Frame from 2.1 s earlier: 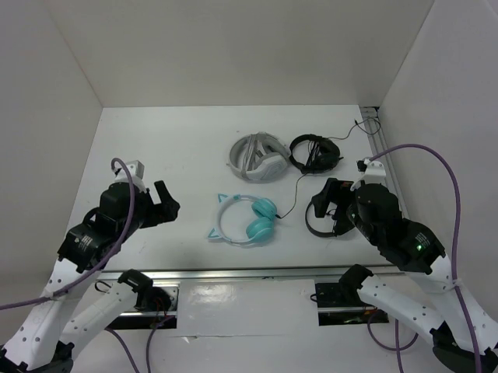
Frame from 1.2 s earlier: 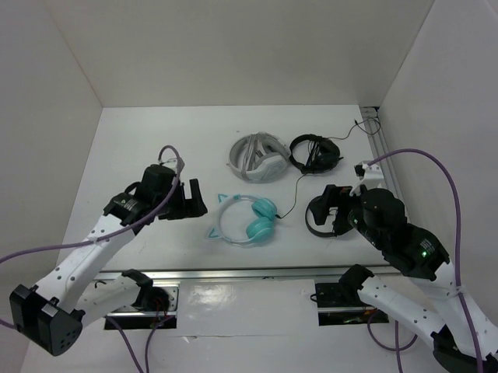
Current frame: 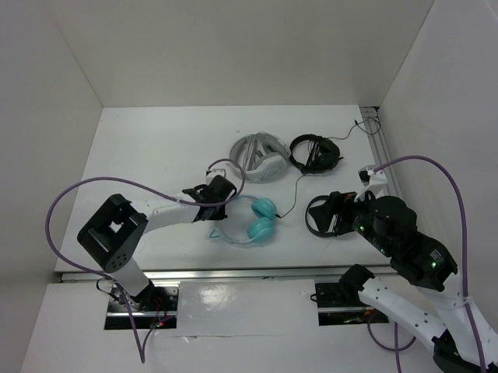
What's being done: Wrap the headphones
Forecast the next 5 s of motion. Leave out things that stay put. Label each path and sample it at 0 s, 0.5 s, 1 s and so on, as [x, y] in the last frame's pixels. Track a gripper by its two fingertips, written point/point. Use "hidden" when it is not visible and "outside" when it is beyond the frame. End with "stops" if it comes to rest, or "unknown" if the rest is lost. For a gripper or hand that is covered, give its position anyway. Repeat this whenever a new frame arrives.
teal cat-ear headphones with black cable: [245, 220] [241, 236] [201, 215] [166, 196] [162, 195] [178, 205] [213, 232] [231, 251] [236, 253] [228, 253] [219, 259]
robot's left gripper: [217, 214]/[220, 214] [208, 230]/[208, 230] [155, 202]/[155, 202] [127, 192]/[127, 192] [122, 192]/[123, 192] [133, 197]/[133, 197] [199, 217]/[199, 217] [209, 221]/[209, 221] [220, 226]/[220, 226] [212, 225]/[212, 225] [197, 221]/[197, 222]
robot's right gripper: [310, 208]/[336, 204] [303, 212]/[327, 202] [272, 202]/[288, 178] [243, 182]/[260, 161] [249, 177]/[249, 177] [263, 173]/[263, 173] [257, 184]/[257, 184] [250, 205]/[250, 205] [249, 204]/[249, 204] [246, 210]/[246, 210] [227, 213]/[231, 206]

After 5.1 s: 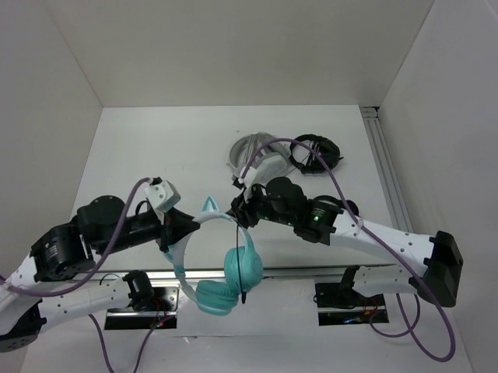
teal cat-ear headphones with black cable: [217, 260] [216, 236] [206, 191] [197, 179] [193, 187] [190, 196] [191, 196] [183, 192] [166, 184] [150, 172] [145, 164]
robot's left gripper: [200, 222]/[200, 222] [201, 214]/[201, 215] [176, 178]/[177, 178] [153, 179]/[153, 178] [155, 188]/[155, 188] [148, 198]/[149, 198] [159, 200]/[159, 200] [141, 189]/[141, 189] [123, 188]/[124, 188] [110, 185]/[111, 184] [95, 179]/[95, 179]
robot's right gripper: [225, 214]/[231, 204] [210, 210]/[219, 200] [215, 220]/[215, 220] [213, 260]/[213, 260] [213, 263]/[213, 263] [216, 258]/[216, 258] [233, 247]/[233, 247] [235, 251]/[235, 251] [236, 249]/[236, 249] [223, 234]/[223, 234] [226, 237]/[226, 237]

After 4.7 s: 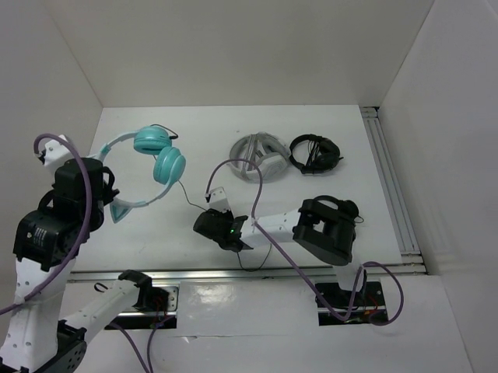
teal cat-ear headphones with black cable: [142, 168] [148, 160] [155, 162] [183, 191] [210, 250] [217, 296] [221, 281] [232, 275] [238, 243] [228, 225] [198, 188]
robot's left gripper: [101, 182]/[101, 182] [106, 173]/[106, 173] [114, 175]/[114, 175] [149, 189]/[149, 189] [194, 230]/[195, 231] [213, 263]/[213, 263] [212, 242]/[212, 242] [234, 238]/[234, 238] [218, 204]/[218, 204] [199, 201]/[199, 202] [158, 183]/[159, 183]
robot's right gripper: [223, 225]/[223, 225] [225, 252]/[225, 252] [230, 237]/[230, 237] [267, 193]/[267, 193] [303, 140]/[303, 140] [300, 146]/[300, 146] [295, 159]/[295, 159] [277, 161]/[277, 161] [280, 164]/[280, 164] [293, 161]/[293, 161] [289, 176]/[289, 176]

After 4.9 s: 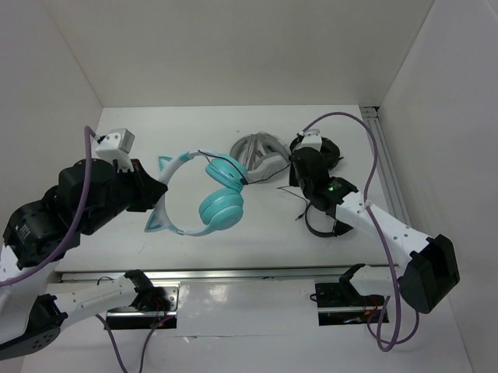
teal cat-ear headphones with black cable: [199, 192] [193, 170] [193, 163] [209, 186] [229, 212] [235, 210] [237, 218] [233, 228] [218, 220] [214, 228] [212, 225]
robot's left gripper: [165, 185]/[165, 185] [148, 176]/[149, 176] [150, 169]/[150, 169] [171, 181]/[172, 181] [199, 205]/[200, 205] [201, 206]/[201, 206] [212, 206]/[212, 206] [205, 215]/[206, 216] [185, 202]/[186, 202] [188, 212]/[188, 212] [181, 206]/[181, 207]
robot's right gripper: [294, 170]/[294, 170] [262, 198]/[262, 198] [248, 208]/[248, 208] [250, 186]/[250, 186] [255, 175]/[255, 175] [267, 166]/[267, 166] [266, 162]/[266, 162] [244, 185]/[244, 185] [229, 181]/[229, 181] [221, 198]/[223, 194] [214, 207]/[215, 204]

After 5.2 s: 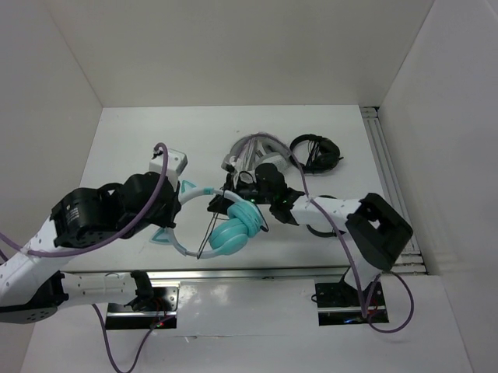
teal cat-ear headphones with black cable: [211, 221] [212, 213] [206, 202] [204, 198] [203, 205] [200, 185] [198, 173] [204, 196] [220, 225] [236, 240] [232, 241]
robot's left gripper: [179, 205]/[179, 205] [178, 200]/[178, 200] [169, 193]/[170, 193] [165, 191]/[165, 191] [167, 197]/[167, 197] [158, 191]/[158, 191] [162, 170]/[162, 170] [177, 185]/[178, 185] [190, 214]/[191, 214] [213, 225]/[213, 226] [207, 227]/[207, 227]
robot's right gripper: [207, 209]/[208, 205] [201, 210]/[203, 207] [215, 216]/[216, 215] [219, 221]/[219, 221] [211, 214]/[212, 214] [216, 227]/[216, 227] [211, 253]/[211, 253] [220, 235]/[220, 235] [251, 213]/[251, 213] [258, 203]/[258, 203] [258, 200]/[265, 194]

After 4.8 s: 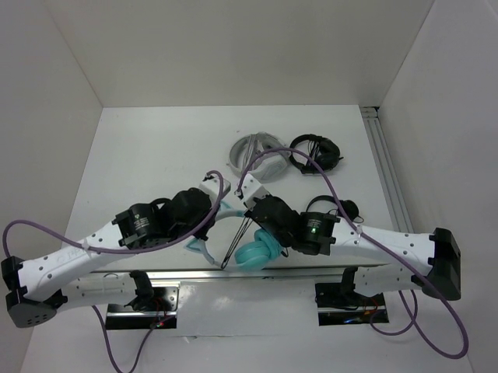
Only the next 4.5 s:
teal cat-ear headphones with black cable: [235, 239] [227, 245] [219, 240] [197, 217] [171, 203] [165, 207] stops
robot's left gripper: [213, 222]/[213, 222] [204, 224]/[204, 225] [193, 227]/[193, 227] [162, 211]/[162, 211] [140, 209]/[140, 209] [131, 216]/[148, 209] [119, 204]/[144, 190] [111, 210]/[139, 203] [107, 227]/[134, 220] [94, 235]/[119, 229]
robot's right gripper: [258, 202]/[258, 201] [258, 199]/[268, 190] [256, 199]/[278, 183] [266, 185]/[294, 172] [266, 193]/[294, 180] [265, 195]/[292, 182] [270, 190]/[299, 179] [324, 184]/[351, 179] [354, 200]/[376, 196] [354, 201]/[376, 197]

